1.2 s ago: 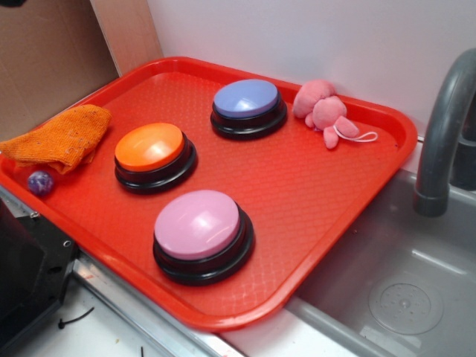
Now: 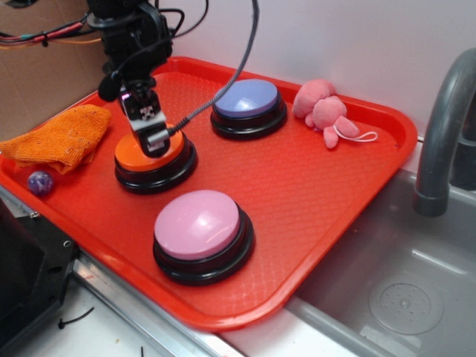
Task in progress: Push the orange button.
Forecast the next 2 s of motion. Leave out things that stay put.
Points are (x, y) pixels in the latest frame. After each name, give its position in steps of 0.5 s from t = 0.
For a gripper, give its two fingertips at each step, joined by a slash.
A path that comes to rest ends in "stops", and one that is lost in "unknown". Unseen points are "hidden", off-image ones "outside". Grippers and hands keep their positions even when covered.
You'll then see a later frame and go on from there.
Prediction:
robot's right gripper: (142, 118)/(158, 149) (154, 134)/(169, 168) (147, 126)/(163, 157) (143, 98)/(162, 128) (135, 81)/(157, 110)

